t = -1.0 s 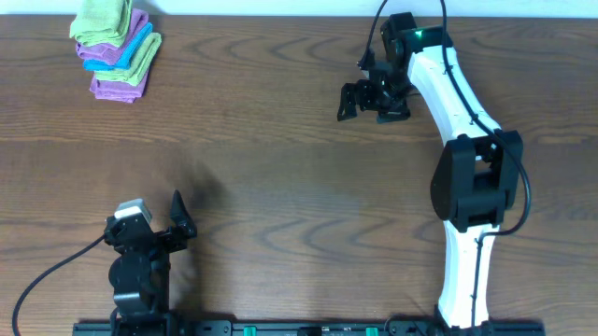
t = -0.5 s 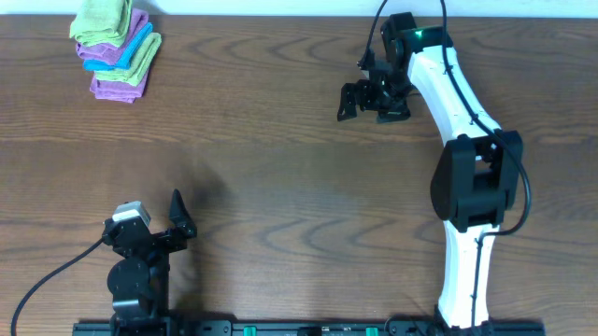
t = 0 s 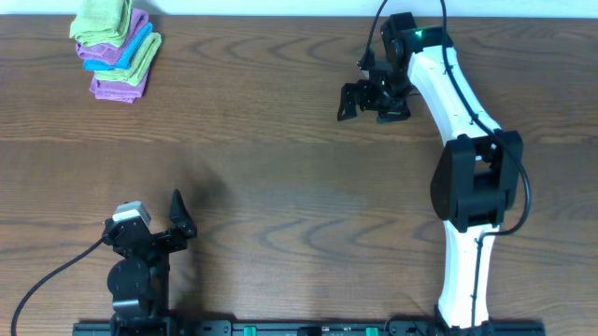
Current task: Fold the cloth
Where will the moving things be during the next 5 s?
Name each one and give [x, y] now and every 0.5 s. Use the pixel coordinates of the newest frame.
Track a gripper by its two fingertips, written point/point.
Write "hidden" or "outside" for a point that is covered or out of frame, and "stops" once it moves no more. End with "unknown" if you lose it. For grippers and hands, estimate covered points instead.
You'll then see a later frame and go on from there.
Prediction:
robot's right gripper: [340, 117]/[377, 120] [343, 112]/[384, 108] [398, 31]/[468, 16] [455, 115]/[515, 126] [436, 179]/[486, 187] [431, 189]/[480, 196] stops

